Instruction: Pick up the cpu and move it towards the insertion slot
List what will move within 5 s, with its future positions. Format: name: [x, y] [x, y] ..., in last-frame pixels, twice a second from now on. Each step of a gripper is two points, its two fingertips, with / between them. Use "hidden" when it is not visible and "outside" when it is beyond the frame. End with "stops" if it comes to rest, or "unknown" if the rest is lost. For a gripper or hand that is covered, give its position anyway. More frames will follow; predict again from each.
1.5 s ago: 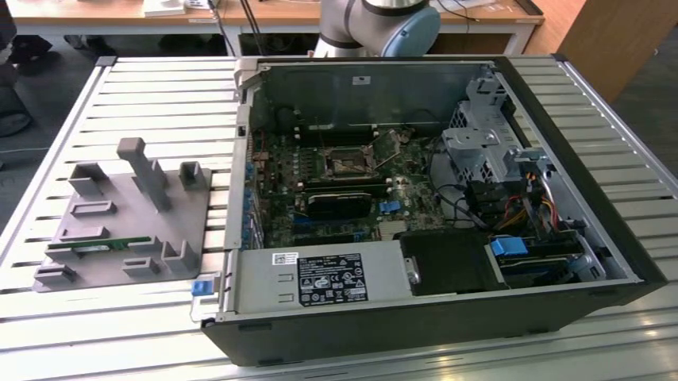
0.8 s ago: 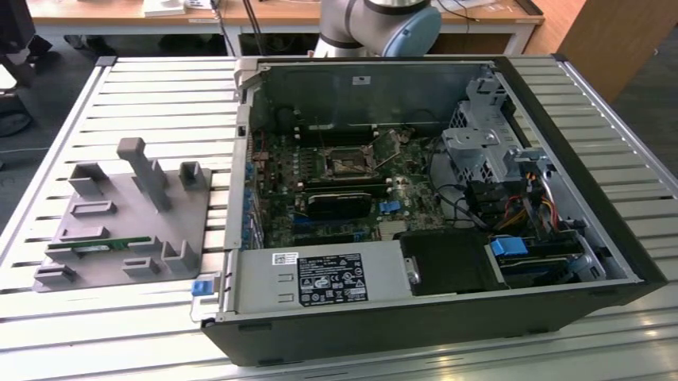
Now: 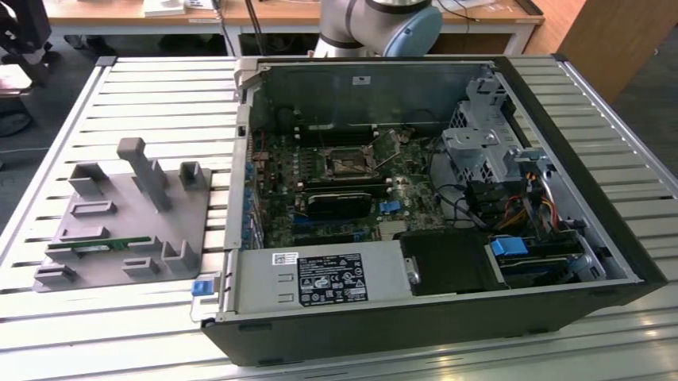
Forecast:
square silver CPU: [5, 79] [13, 79] [21, 79] [29, 79] [36, 79] [43, 79] [50, 79] [57, 79] [63, 79] [68, 78] [72, 78]
black robot gripper: [0, 83]/[40, 79] [2, 83]/[48, 79] [4, 83]/[56, 79] [6, 83]/[64, 79] [11, 83]/[71, 79] [18, 83]/[78, 79] [25, 83]/[84, 79] [32, 83]/[91, 79] [38, 83]/[96, 79] [42, 83]/[101, 79] [46, 83]/[105, 79]

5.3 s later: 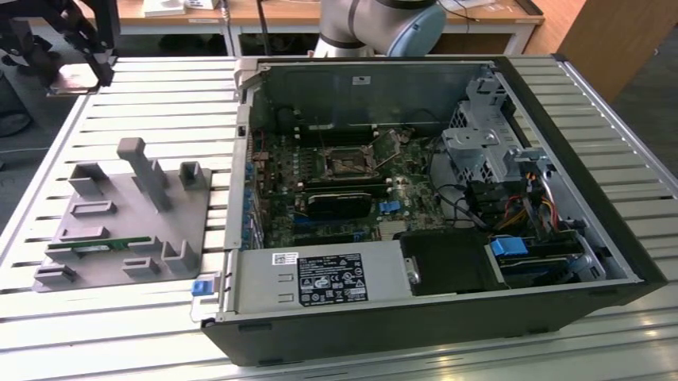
square silver CPU: [74, 78] [78, 78] [82, 78] [87, 78] [91, 78] [96, 78] [100, 78] [105, 78] [111, 78] [117, 78] [122, 77]
black robot gripper: [49, 83]/[107, 79] [53, 83]/[111, 79] [57, 83]/[114, 79] [61, 83]/[119, 79] [66, 83]/[123, 79] [70, 83]/[127, 79] [75, 83]/[131, 79] [79, 83]/[136, 79] [86, 83]/[141, 79] [91, 83]/[146, 79] [97, 83]/[152, 79]

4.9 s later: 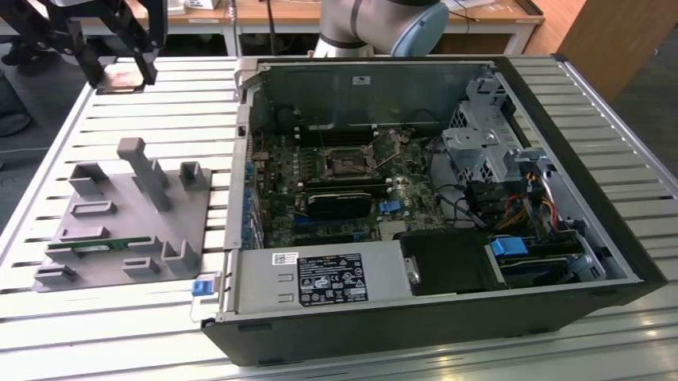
square silver CPU: [121, 77] [128, 77] [136, 77] [143, 77] [150, 77] [157, 77] [164, 77] [171, 76] [179, 75] [186, 74] [194, 73]
black robot gripper: [95, 83]/[150, 79] [103, 82]/[158, 79] [110, 82]/[165, 79] [118, 82]/[172, 79] [125, 81]/[179, 78] [132, 81]/[185, 78] [139, 81]/[192, 78] [146, 80]/[198, 77] [153, 80]/[206, 76] [161, 79]/[213, 76] [168, 78]/[220, 75]

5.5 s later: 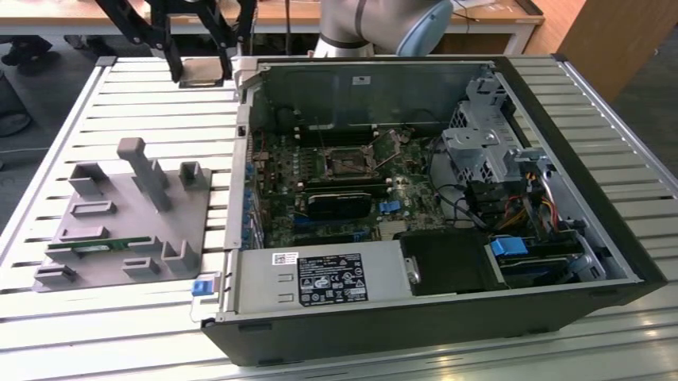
square silver CPU: [201, 72] [209, 71] [218, 69] [226, 68] [235, 66] [243, 65] [250, 64] [256, 64] [264, 62] [271, 61] [278, 60]
black robot gripper: [176, 77]/[228, 74] [184, 76]/[236, 73] [193, 74]/[243, 71] [201, 73]/[251, 70] [210, 72]/[259, 68] [219, 70]/[267, 67] [226, 69]/[274, 66] [233, 68]/[281, 66] [240, 66]/[287, 64] [247, 65]/[294, 63] [255, 64]/[301, 62]

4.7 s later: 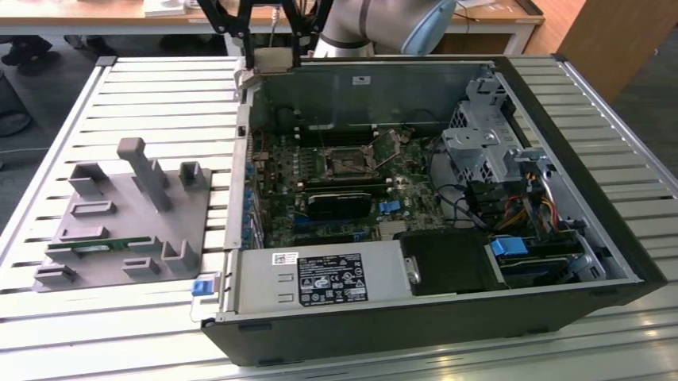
square silver CPU: [273, 60] [281, 60] [288, 58] [293, 57] [298, 56] [306, 53] [316, 50] [318, 48] [321, 47] stops
black robot gripper: [250, 65]/[297, 62] [258, 64]/[304, 62] [265, 63]/[311, 61] [271, 61]/[317, 59] [276, 60]/[321, 58] [284, 57]/[328, 55] [295, 54]/[339, 52] [297, 53]/[341, 51] [300, 51]/[343, 49] [301, 49]/[345, 47] [305, 48]/[348, 46]

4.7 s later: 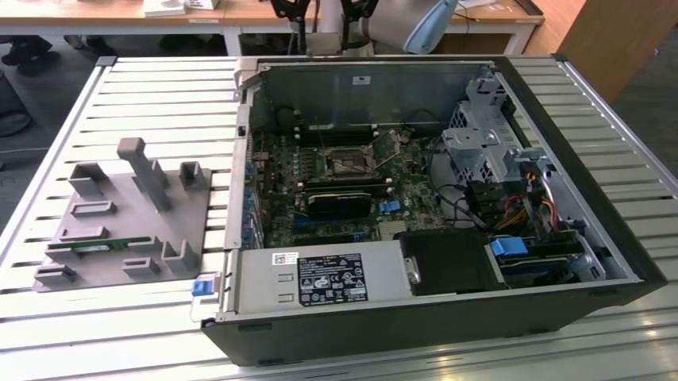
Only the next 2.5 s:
square silver CPU: [323, 44] [327, 43] [333, 42] [342, 42] [349, 42] [354, 42]
black robot gripper: [302, 49]/[345, 47] [307, 47]/[349, 45] [313, 47]/[355, 44] [321, 47]/[363, 44] [328, 47]/[370, 44] [333, 47]/[374, 44]

